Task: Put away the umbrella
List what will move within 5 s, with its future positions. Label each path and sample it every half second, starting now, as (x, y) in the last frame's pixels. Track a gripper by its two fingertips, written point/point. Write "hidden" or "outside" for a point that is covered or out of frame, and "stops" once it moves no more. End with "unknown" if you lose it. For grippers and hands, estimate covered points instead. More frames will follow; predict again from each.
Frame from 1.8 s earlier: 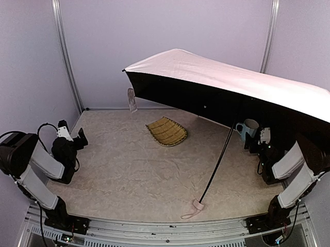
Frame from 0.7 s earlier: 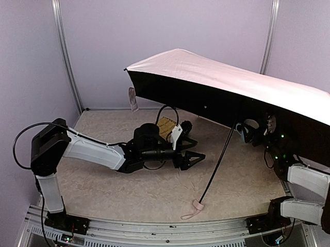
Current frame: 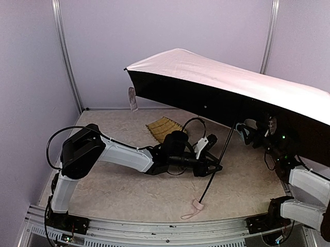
pink umbrella with black lining: (233, 103) (239, 113) (227, 82) (224, 63) (221, 62) (219, 63) (219, 63) (208, 70) (193, 80) (192, 83) (194, 78)
robot's left gripper: (218, 162)/(222, 169) (217, 164)/(218, 165) (204, 128)/(205, 129) (195, 123)/(196, 124) (193, 123)/(194, 124) (192, 124)/(193, 124) (190, 124)/(191, 125) (183, 119)/(196, 127) (191, 117)/(199, 130) (196, 128)/(198, 130) (196, 127)/(196, 127)
robot's right gripper: (242, 126)/(256, 123) (242, 124)/(255, 121) (232, 93)/(243, 89) (209, 82)/(218, 84) (211, 79)/(214, 80) (210, 79)/(211, 80) (205, 80)/(207, 81) (205, 81)/(205, 81) (209, 63)/(209, 62) (200, 69)/(199, 69) (201, 69)/(199, 68)

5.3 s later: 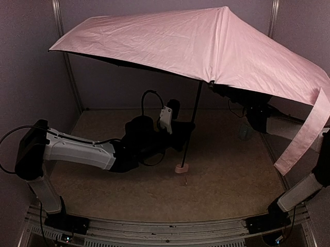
pink umbrella with black lining: (199, 69) (196, 61) (198, 64) (192, 66) (188, 75) (186, 87) (186, 85) (191, 70) (191, 72) (187, 83) (177, 109)
robot's left gripper: (193, 124)/(193, 124) (187, 119)/(188, 120) (184, 121)/(185, 121) (172, 114)/(184, 119) (185, 120)/(189, 128) (188, 126)/(190, 129) (191, 129)/(191, 130) (183, 119)/(183, 120) (181, 122)/(182, 123) (170, 114)/(180, 121) (183, 126)/(187, 133)
robot's right gripper: (200, 72)/(201, 72) (190, 78)/(194, 80) (188, 84)/(189, 84) (184, 84)/(184, 84) (184, 76)/(183, 75) (185, 79)/(183, 79) (189, 74)/(187, 71) (186, 78)/(191, 77) (183, 79)/(183, 79) (179, 80)/(179, 80) (178, 84)/(177, 83)

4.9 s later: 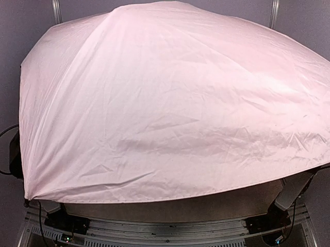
pink umbrella with black lining: (178, 105) (176, 120) (177, 117) (187, 80) (178, 62) (188, 63) (191, 62) (190, 60) (190, 59) (193, 61) (193, 62)
robot's left gripper: (181, 122)/(186, 130) (178, 125)/(180, 134) (190, 127)/(191, 133) (189, 127)/(189, 127) (182, 125)/(183, 125) (181, 127)/(182, 128) (177, 126)/(187, 130) (181, 125)/(189, 131) (185, 128)/(186, 129) (187, 133)/(188, 134) (187, 133)/(187, 133)
robot's right gripper: (178, 83)/(177, 82) (177, 88)/(176, 88) (178, 87)/(177, 86) (179, 85)/(176, 79) (178, 82)/(182, 80) (178, 82)/(180, 82) (179, 83)/(180, 83) (177, 79)/(177, 79) (176, 80)/(176, 80) (184, 66)/(185, 67) (191, 57)/(193, 60)

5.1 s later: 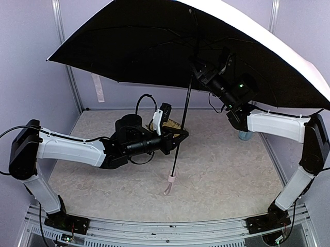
pink umbrella with black lining: (193, 62) (193, 62) (194, 62) (195, 62) (195, 62) (195, 62) (195, 64) (197, 67) (201, 70) (194, 86) (190, 91)
robot's left gripper: (187, 133)/(187, 133) (187, 133)/(188, 133) (187, 133)/(188, 134) (187, 134)/(188, 134) (187, 134)/(188, 135) (187, 134)/(188, 135) (186, 132)/(187, 132) (183, 131)/(184, 132) (185, 130)/(187, 130) (181, 125)/(188, 131) (186, 126)/(192, 134)
robot's right gripper: (190, 57)/(192, 60) (192, 53)/(195, 57) (193, 52)/(195, 54) (194, 53)/(196, 55) (196, 54)/(198, 58) (197, 55)/(197, 56) (196, 56)/(196, 57) (192, 66)/(198, 67) (194, 67)/(196, 67) (190, 61)/(191, 62) (184, 58)/(185, 58)

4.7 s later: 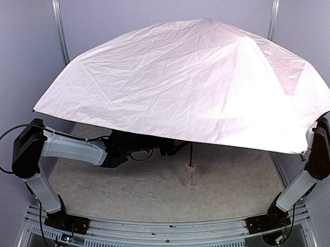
pink umbrella with black lining: (191, 93) (189, 89) (192, 89) (191, 88) (191, 89) (192, 95) (192, 99) (192, 103) (188, 98) (184, 117) (205, 103)
robot's left gripper: (186, 129)/(192, 138) (188, 128)/(193, 133) (190, 131)/(191, 132) (189, 132)/(190, 133) (188, 133)/(189, 133) (187, 133)/(187, 133) (185, 131)/(185, 132) (184, 134)/(185, 134) (183, 135)/(184, 135) (180, 112)/(180, 113) (186, 129)/(192, 137)
robot's right gripper: (187, 58)/(187, 58) (181, 62)/(181, 62) (181, 61)/(185, 62) (184, 55)/(190, 55) (183, 57)/(191, 57) (184, 60)/(187, 60) (181, 66)/(184, 66) (183, 75)/(186, 74) (183, 82)/(187, 82) (173, 104)/(176, 104) (195, 85)/(198, 85)

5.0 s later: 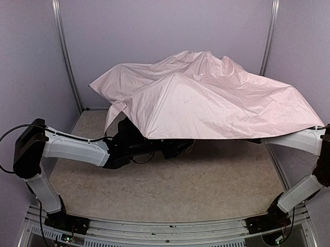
pink umbrella with black lining: (206, 102) (229, 88) (217, 110) (215, 113) (209, 120) (198, 129) (193, 132) (182, 131) (154, 130) (142, 135) (145, 146)
robot's left gripper: (187, 132)/(192, 141) (143, 133)/(149, 143) (94, 106)/(106, 107) (63, 102)/(74, 95) (94, 99)/(106, 98) (150, 104)/(157, 115) (158, 104)/(164, 115) (161, 113)/(162, 115) (132, 107)/(132, 108) (122, 107)/(123, 109) (155, 127)/(155, 128)
robot's right gripper: (198, 82)/(201, 82) (230, 55)/(233, 55) (210, 76)/(212, 74) (207, 79)/(209, 77) (201, 84)/(203, 81) (168, 114)/(170, 110) (154, 127)/(157, 118) (155, 147)/(160, 125) (199, 140)/(209, 123) (223, 114)/(233, 95) (163, 143)/(160, 116)

